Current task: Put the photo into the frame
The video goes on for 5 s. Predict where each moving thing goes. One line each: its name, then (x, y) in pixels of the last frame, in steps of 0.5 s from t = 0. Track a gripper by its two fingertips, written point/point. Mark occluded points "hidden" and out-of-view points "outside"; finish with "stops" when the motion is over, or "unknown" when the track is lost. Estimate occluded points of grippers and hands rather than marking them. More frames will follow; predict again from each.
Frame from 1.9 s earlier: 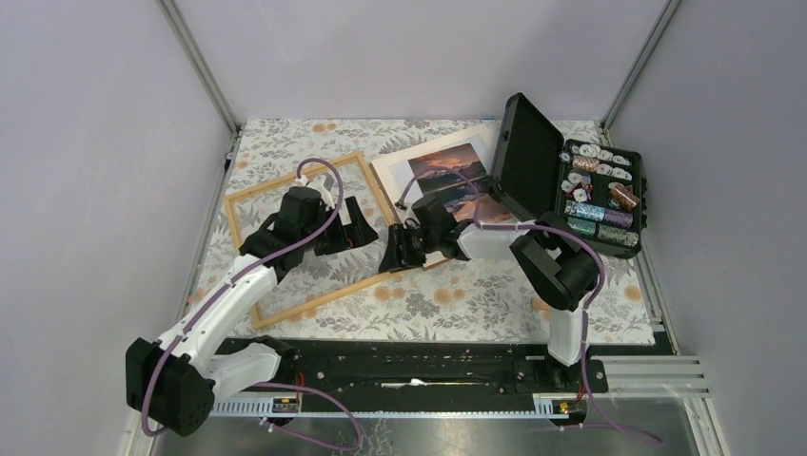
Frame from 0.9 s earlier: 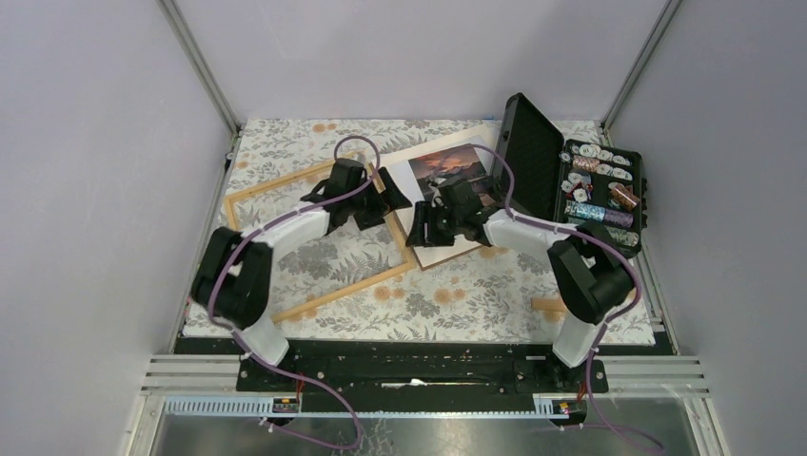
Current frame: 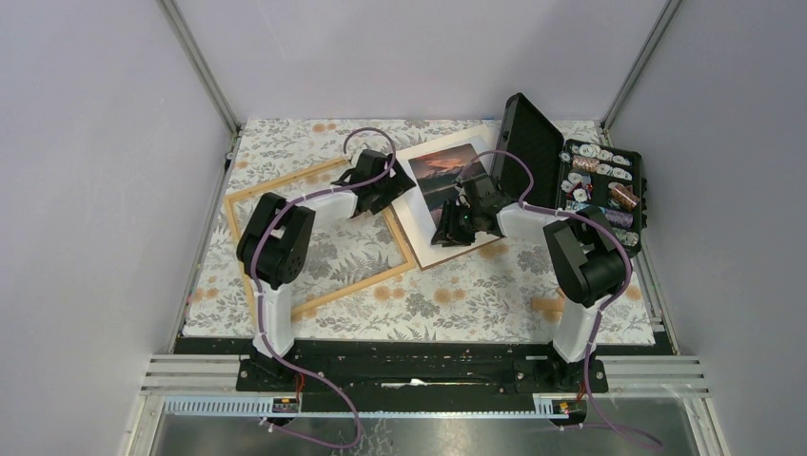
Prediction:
cream mat board: (453, 195) (453, 195) (460, 194) (460, 194) (460, 194) (460, 194) (458, 193) (447, 190) (435, 186) (417, 184) (382, 194)
robot's left gripper: (388, 201)/(412, 183) (386, 203)/(412, 186) (392, 198)/(416, 181) (392, 200)/(415, 186) (394, 198)/(415, 186) (396, 196)/(416, 184) (401, 197)/(412, 187) (407, 194)/(413, 188) (408, 190)/(408, 190) (363, 174)/(363, 174) (329, 185)/(329, 185)
robot's right gripper: (433, 242)/(443, 244) (432, 242)/(442, 244) (431, 240)/(440, 242) (431, 240)/(440, 242) (430, 240)/(439, 242) (430, 240)/(439, 242) (429, 240)/(438, 242) (429, 240)/(438, 242) (426, 234)/(448, 236) (397, 267)/(423, 247) (384, 271)/(411, 243)

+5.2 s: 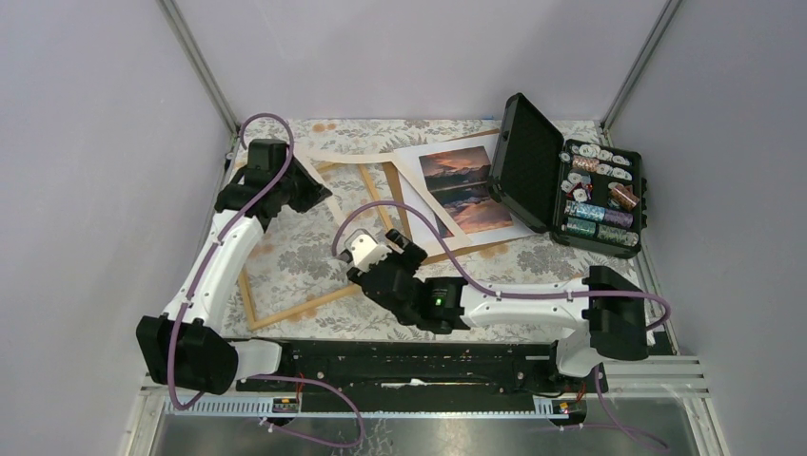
cream mat board: (376, 200) (336, 203) (242, 159) (284, 198) (319, 232) (319, 239) (323, 234) (315, 236) stops
robot's left gripper: (328, 192)/(328, 192) (302, 190)/(325, 161) (156, 163)/(184, 140) (214, 145)/(250, 124) (251, 162)/(286, 144) stops
robot's right gripper: (378, 259)/(401, 236) (379, 224)/(379, 224) (306, 166)/(306, 166) (352, 213)/(352, 213) (385, 228)/(385, 228) (378, 242)/(378, 242) (378, 243)/(378, 243) (370, 247)/(370, 247) (362, 250)/(362, 250) (367, 252)/(367, 252) (356, 244)/(377, 255)

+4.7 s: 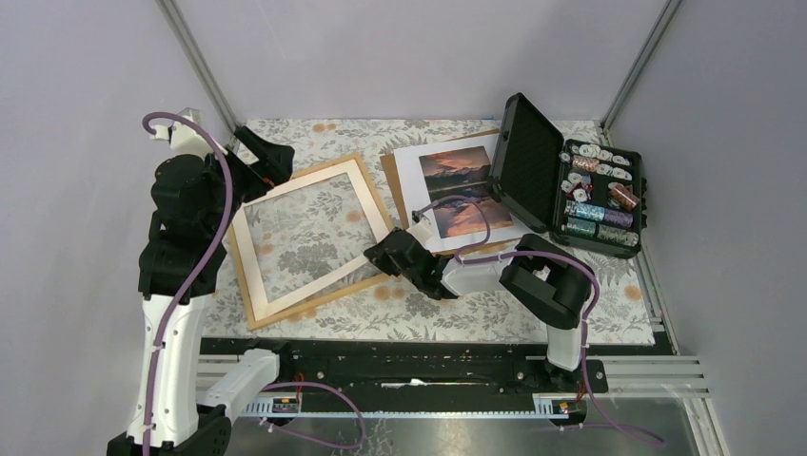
robot's left gripper: (253, 164)/(289, 146) (258, 170)/(293, 152) (285, 212)/(318, 196) (313, 271)/(341, 251) (321, 253)/(349, 235) (364, 230)/(395, 218) (400, 232)/(426, 222) (379, 232)/(402, 215) (345, 206)/(367, 189) (345, 212)/(366, 195) (341, 213)/(362, 196)
robot's right gripper: (366, 250)/(369, 252) (360, 247)/(390, 255) (398, 252)/(425, 250) (375, 260)/(389, 258) (372, 255)/(394, 252) (427, 242)/(460, 239) (440, 257)/(463, 256) (419, 262)/(438, 247) (419, 258)/(428, 243) (429, 238)/(436, 228) (437, 219)/(437, 219)

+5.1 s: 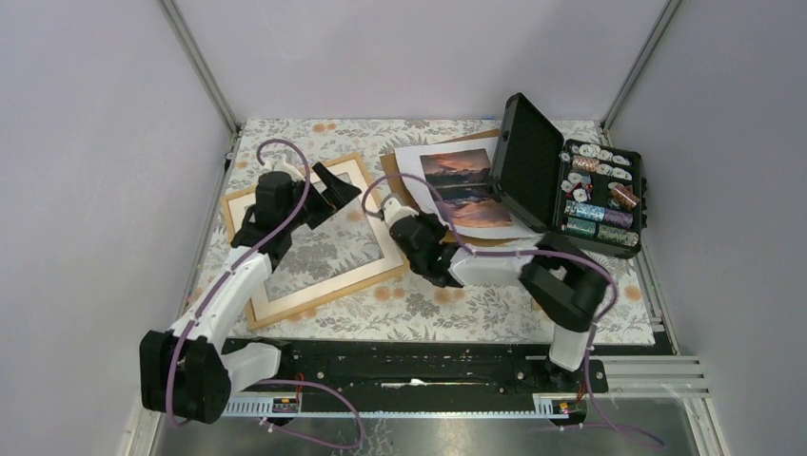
sunset photo print: (464, 188) (375, 201) (353, 216) (296, 230) (314, 225) (340, 249) (344, 256) (345, 249) (342, 243) (330, 230) (336, 232)
robot's left gripper: (336, 207)/(358, 189) (237, 136)/(265, 118) (239, 153)/(270, 134) (199, 149)/(234, 128) (222, 156)/(256, 136) (271, 172)/(303, 156) (291, 186)/(320, 171) stops
robot's right gripper: (435, 214)/(435, 214) (345, 182)/(345, 182) (362, 185)/(362, 185) (251, 154)/(251, 154) (375, 188)/(375, 188) (426, 233)/(426, 233) (409, 250)/(429, 255) (414, 242)/(417, 242) (409, 236)/(409, 236) (391, 227)/(391, 227) (396, 231)/(396, 231)

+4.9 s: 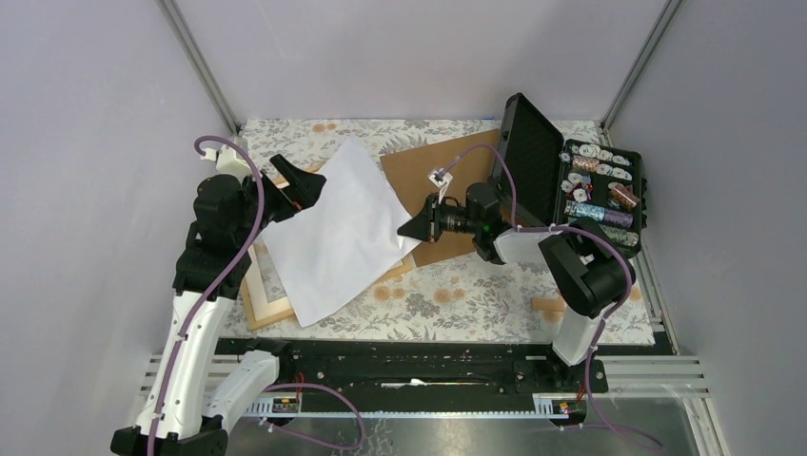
sunset photo print: (337, 232) (328, 236) (319, 236) (315, 229) (313, 231) (320, 232) stops
small wooden block: (549, 304) (549, 304) (549, 304) (549, 304) (549, 304) (559, 295) (570, 286) stops
robot's right gripper: (398, 230)/(398, 230) (388, 236)/(388, 236) (376, 233)/(376, 233) (366, 216)/(366, 216) (358, 223)/(359, 222) (364, 217)/(381, 221) (375, 212)/(390, 218) (388, 212)/(407, 215) (384, 214)/(393, 217) (373, 210)/(379, 212) (375, 212)/(380, 214)

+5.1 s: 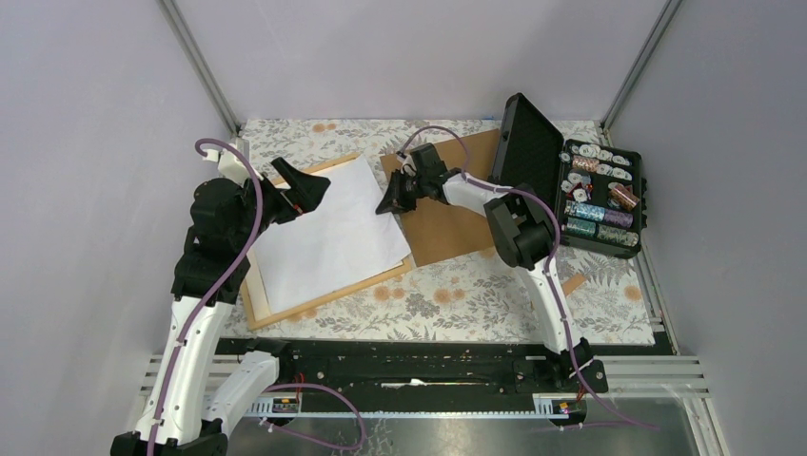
sunset photo print: (327, 233) (323, 224) (307, 220) (302, 227) (298, 233) (298, 233) (300, 235) (305, 237) (311, 236) stops
robot's right gripper: (377, 212)/(378, 212) (369, 200)/(369, 200) (350, 192)/(350, 192) (346, 192)/(346, 192) (345, 197)/(345, 197) (345, 194)/(345, 194) (349, 198)/(349, 198) (351, 201)/(351, 201) (358, 209)/(358, 209) (359, 210)/(359, 210) (369, 204)/(386, 206)

